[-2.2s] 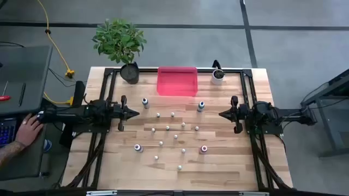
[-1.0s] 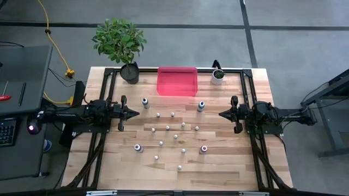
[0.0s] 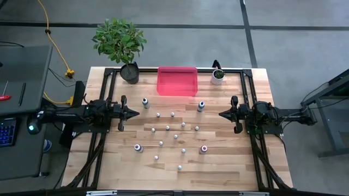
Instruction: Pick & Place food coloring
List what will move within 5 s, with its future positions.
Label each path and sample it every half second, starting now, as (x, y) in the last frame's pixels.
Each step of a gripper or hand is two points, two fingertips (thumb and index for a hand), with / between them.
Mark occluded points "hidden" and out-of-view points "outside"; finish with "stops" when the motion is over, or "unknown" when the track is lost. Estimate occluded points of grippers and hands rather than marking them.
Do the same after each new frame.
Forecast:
right gripper: (219, 114)/(219, 115) (219, 114)/(219, 115) (219, 114)/(219, 115) (219, 114)/(219, 115) (219, 114)/(219, 115) (219, 112)/(219, 113) (211, 112)/(211, 114) (200, 114)/(200, 115) (198, 115)/(197, 118) (198, 117)/(196, 122) (197, 120)/(195, 126)

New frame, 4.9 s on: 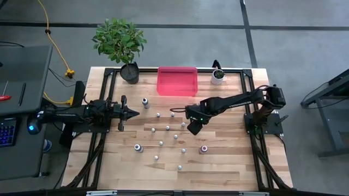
right gripper: (197, 119)/(195, 125) (197, 123)/(195, 130) (196, 123)/(197, 131) (196, 124)/(198, 131) (196, 125)/(198, 132) (196, 127)/(198, 131) (196, 127)/(197, 130) (196, 125)/(197, 128) (194, 119)/(194, 122) (192, 113)/(192, 116) (192, 97)/(191, 100)

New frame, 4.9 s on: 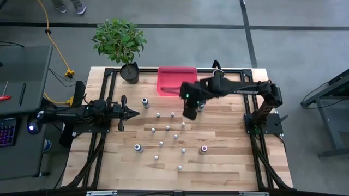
right gripper: (192, 101)/(191, 105) (192, 80)/(191, 83) (184, 71)/(183, 74) (189, 72)/(187, 75) (190, 74)/(188, 77) (190, 74)/(188, 77) (191, 73)/(187, 77) (192, 69)/(187, 75) (193, 73)/(189, 80) (194, 99)/(193, 107) (189, 120)/(191, 129)
human hand: outside outside (180, 192)/(185, 189) (182, 168)/(186, 168) (185, 164)/(189, 164) (186, 164)/(190, 164) (187, 165)/(191, 165) (189, 170)/(190, 168) outside outside outside

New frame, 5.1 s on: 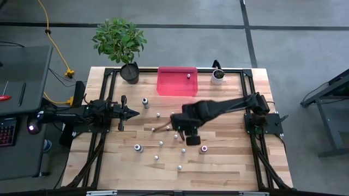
right gripper: (189, 125)/(190, 133) (186, 154)/(191, 162) (181, 158)/(180, 167) (181, 161)/(179, 169) (181, 163)/(179, 170) (181, 164)/(178, 170) (180, 165)/(178, 170) (180, 166)/(179, 169) (180, 166)/(179, 169) (177, 164)/(176, 167) (177, 144)/(176, 147)

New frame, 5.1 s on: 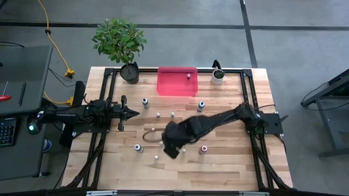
right gripper: (177, 139)/(176, 142) (184, 97)/(183, 101) (193, 80)/(192, 83) (193, 79)/(192, 81) (187, 77)/(185, 80) (183, 75)/(181, 78) stops
human hand: outside outside outside (185, 195)/(190, 195) (180, 193)/(184, 191) (176, 180)/(181, 178) (177, 174)/(182, 172) (179, 170)/(183, 168) (181, 166)/(184, 164) stops

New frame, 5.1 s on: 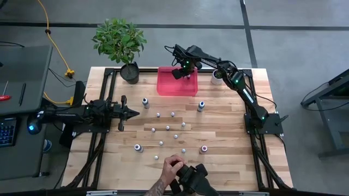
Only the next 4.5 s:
large blue food coloring bottle: (201, 107) (201, 107) (201, 107) (201, 107) (201, 107) hidden hidden hidden hidden (211, 122)
right gripper: (185, 75)/(182, 78) (185, 70)/(181, 74) (186, 65)/(181, 70) (186, 59)/(181, 65) (183, 78)/(180, 85) (194, 91)/(193, 98) (204, 104)/(203, 112) (202, 115)/(202, 122) (195, 117)/(196, 125) (190, 120)/(191, 128)
human hand: (182, 163)/(185, 162) (184, 170)/(188, 171) (186, 177)/(191, 180) (189, 183)/(194, 189) outside outside outside outside outside outside

